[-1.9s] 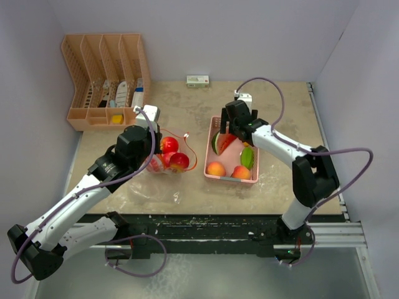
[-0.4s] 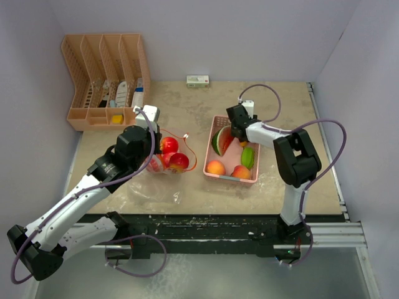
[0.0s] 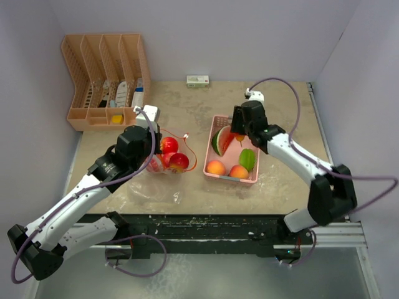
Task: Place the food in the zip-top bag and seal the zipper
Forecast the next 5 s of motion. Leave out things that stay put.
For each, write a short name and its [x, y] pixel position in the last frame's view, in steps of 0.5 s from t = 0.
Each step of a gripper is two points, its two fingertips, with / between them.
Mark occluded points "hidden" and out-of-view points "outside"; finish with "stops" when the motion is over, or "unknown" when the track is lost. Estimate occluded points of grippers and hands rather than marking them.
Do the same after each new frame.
zip-top bag with red fruit: [171, 153] [171, 153] [171, 153] [171, 153] [171, 153] [177, 150] [184, 147] [186, 147] [188, 148] stops
clear bag with orange zipper: [159, 177] [159, 177] [159, 177] [159, 177] [159, 177] [164, 177] [170, 178] stops
red-orange pear: [239, 133] [189, 152] [179, 150] [176, 147] [176, 145] [180, 136] [184, 127] [186, 129] [187, 129] [188, 128] hidden
red apple: [169, 145] [169, 146] [167, 144] [167, 145] [167, 146] [178, 147] [191, 149] [192, 149] [191, 147] stops
red-yellow apple: [179, 162] [178, 163] [180, 161] [179, 163] [178, 163] [185, 163] [193, 163] stops
green starfruit: [247, 159] hidden [247, 151] [247, 151] [247, 151] hidden hidden hidden hidden hidden hidden
robot's left gripper: [161, 134]/[161, 134] [163, 135]/[163, 135] [164, 135]/[164, 135] [164, 136]/[164, 136] [164, 136]/[164, 136] [164, 136]/[164, 136] [167, 138]/[168, 139] [176, 143]/[176, 143] [178, 141]/[178, 141] [182, 142]/[182, 142] [186, 141]/[186, 141]
robot's right gripper: [232, 125]/[245, 125] [182, 154]/[191, 146] [167, 147]/[178, 141] [164, 142]/[184, 132] [182, 150]/[201, 145] [190, 160]/[190, 160] [181, 129]/[181, 129] [183, 140]/[187, 139] [178, 124]/[192, 123] [182, 123]/[197, 123] [182, 122]/[192, 123]

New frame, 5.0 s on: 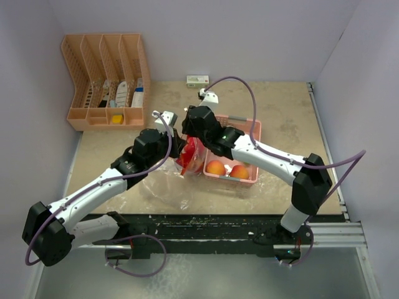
zip-top bag with red fruit: [191, 147] [193, 149] [194, 156] [193, 163] [195, 170] stops
red-orange pear: hidden [190, 131] [180, 144] [168, 161] [168, 173] [170, 175] stops
red apple: [192, 145] [197, 148] [192, 154] [186, 161] [187, 169] stops
red-yellow apple: [196, 164] [197, 164] [194, 170] [191, 178] [193, 186] [195, 185] [197, 189] [196, 185] stops
robot's left gripper: [186, 141]/[186, 141] [167, 134]/[187, 143] [152, 127]/[172, 144] [155, 132]/[170, 152] [165, 136]/[176, 156] [178, 142]/[183, 158] [180, 147]/[183, 156] [183, 151]/[183, 151] [181, 149]/[181, 149] [183, 152]/[183, 152] [183, 152]/[183, 152]
robot's right gripper: [184, 123]/[191, 123] [196, 124]/[196, 124] [183, 119]/[183, 119] [180, 143]/[180, 143] [183, 151]/[183, 151] [184, 157]/[184, 157] [185, 160]/[185, 160] [185, 161]/[185, 161] [189, 167]/[190, 151] [186, 158]/[185, 140] [180, 152]/[180, 145]

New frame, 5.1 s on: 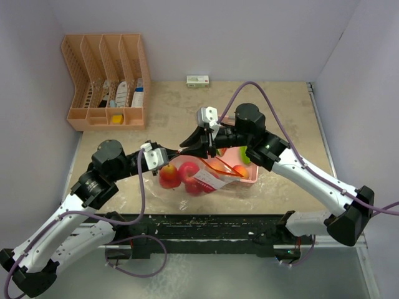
zip-top bag with red fruit: [196, 173] [195, 174] [191, 173] [180, 167] [160, 150] [159, 146] [169, 135] [171, 121] [160, 117] [155, 118] [155, 118]
clear bag with orange zipper: [170, 179] [169, 179] [166, 178] [161, 176] stops
red-orange pear: [170, 176] [168, 176] [163, 176] [153, 172] [133, 156] [129, 154] [144, 149] [156, 135] [148, 130] [143, 126] [143, 127]
red apple: [189, 171] [188, 172] [183, 171] [174, 166] [153, 148] [148, 146] [159, 137] [167, 123] [159, 123] stops
red-yellow apple: [194, 186] [193, 187] [188, 186] [177, 182] [159, 164] [156, 163] [164, 154] [165, 144] [160, 140] [159, 136] [159, 135]
robot's left gripper: [183, 152]/[183, 152] [182, 152]/[182, 152] [179, 151]/[179, 151] [171, 142]/[171, 142] [144, 122]/[144, 122] [134, 118]/[134, 118] [151, 108]/[151, 108] [155, 93]/[156, 93] [135, 92]/[160, 98] [135, 123]/[157, 131] [140, 138]/[160, 142]
robot's right gripper: [180, 152]/[180, 146] [179, 151]/[179, 149] [183, 150]/[183, 149] [192, 149]/[193, 148] [197, 148]/[197, 146] [202, 146]/[203, 144] [202, 138]/[219, 124] [202, 141]/[220, 130] [190, 151]/[205, 138] [171, 160]/[181, 150] [175, 164]/[182, 158]

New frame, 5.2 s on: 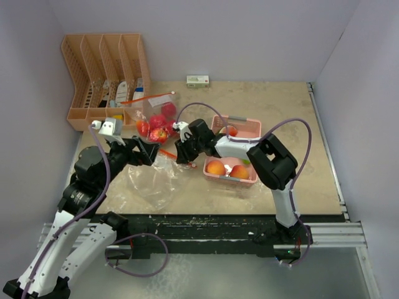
clear bag with orange zipper: [158, 176] [165, 170] [172, 163] [176, 158] [177, 158] [179, 158] stops
robot's left gripper: [140, 139]/[160, 143] [143, 146]/[161, 147] [161, 155]/[174, 151] [165, 147]/[175, 143] [171, 150]/[175, 148] [176, 148]/[176, 148] [175, 147]/[175, 147] [172, 148]/[177, 146] [176, 147]/[178, 146] [178, 146]/[180, 145] [182, 145]/[182, 145]
robot's right gripper: [177, 162]/[180, 159] [180, 154]/[180, 154] [182, 150]/[182, 150] [182, 156]/[182, 156] [182, 155]/[182, 155] [180, 158]/[180, 158] [184, 155]/[184, 155] [183, 156]/[183, 156] [183, 157]/[183, 156] [182, 158]/[182, 158] [181, 160]/[188, 151]

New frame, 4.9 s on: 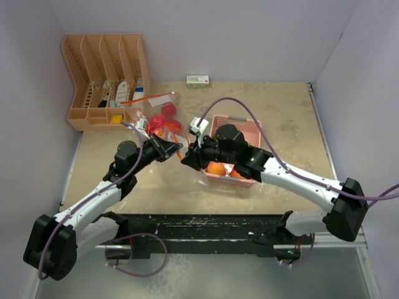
clear bag with orange zipper: [182, 157] [179, 157] [176, 155] [176, 154] [171, 153] [161, 153] [167, 156] [172, 156] stops
robot's left gripper: [182, 144]/[182, 144] [182, 144]/[182, 144] [184, 146]/[184, 146] [183, 147]/[183, 147] [159, 133]/[159, 133] [138, 130]/[138, 130] [166, 148]/[166, 148] [169, 142]/[169, 142] stops
robot's right gripper: [181, 161]/[185, 155] [183, 144]/[198, 134] [181, 147]/[195, 137] [183, 143]/[189, 140] [209, 133]/[209, 133] [188, 145]/[188, 145] [188, 147]/[202, 142] [228, 132]/[247, 134] [236, 146]/[252, 147] [235, 151]/[253, 152] [239, 146]/[252, 147]

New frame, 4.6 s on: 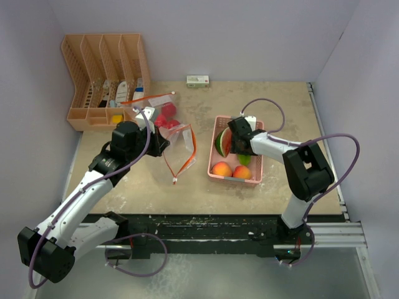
green starfruit: [244, 156] [243, 144] [213, 152] [183, 160] [162, 165] stops
orange peach: [221, 169] [221, 169] [221, 169] [221, 169] [221, 169] [221, 169] [221, 169] [222, 167] [196, 144] [180, 153] [169, 161]
robot's right gripper: [237, 151]/[251, 152] [234, 136]/[248, 137] [180, 141]/[190, 134] [171, 149]/[190, 141] [201, 145]/[223, 143] [218, 164]/[240, 163] [210, 170]/[228, 167] [213, 167]/[230, 164] [192, 148]/[205, 139] [174, 154]/[190, 145] [187, 142]/[207, 136]

